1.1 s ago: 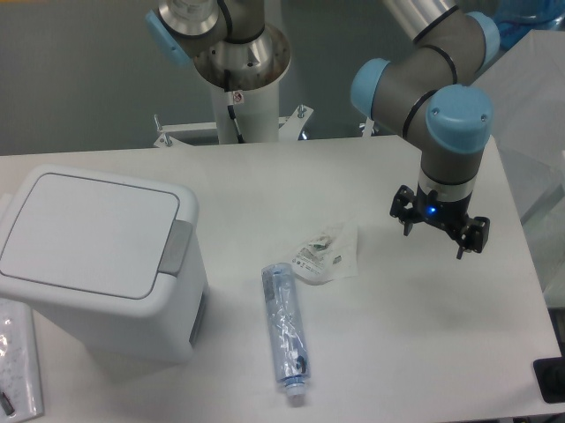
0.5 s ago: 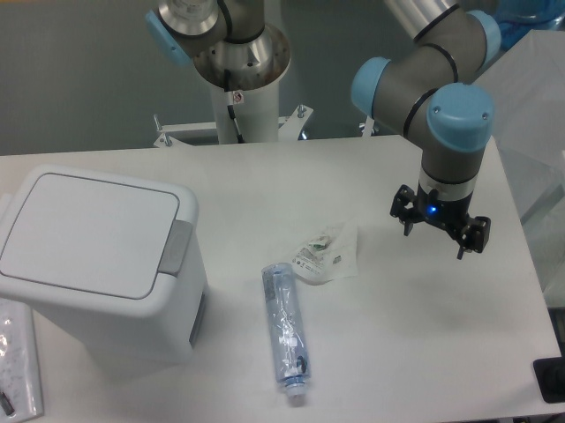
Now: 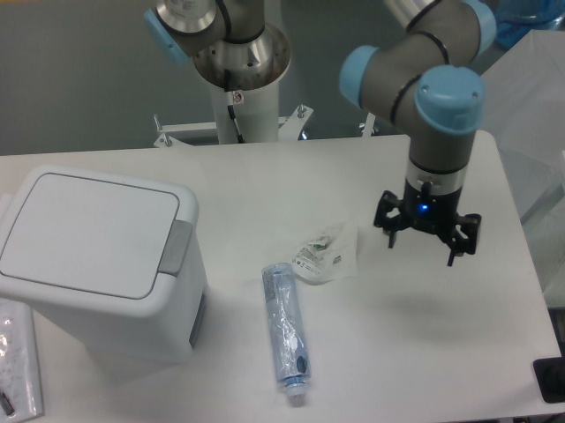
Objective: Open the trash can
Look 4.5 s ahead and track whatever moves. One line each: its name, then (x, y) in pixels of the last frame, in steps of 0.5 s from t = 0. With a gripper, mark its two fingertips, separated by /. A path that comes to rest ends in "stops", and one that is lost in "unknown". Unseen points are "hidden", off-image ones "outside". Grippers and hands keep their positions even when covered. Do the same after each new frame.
white trash can lid: (89, 234) (89, 234) (89, 234) (89, 234) (89, 234) (86, 233) (48, 209) (19, 190) stops
gripper: (451, 261)/(397, 245) (400, 267)/(337, 251) (325, 262)/(258, 239) (275, 261)/(208, 240) (239, 267)/(175, 244) (239, 271)/(177, 249) (240, 275)/(178, 253) (241, 274)/(178, 252) (313, 266)/(246, 250) (430, 270)/(371, 265)

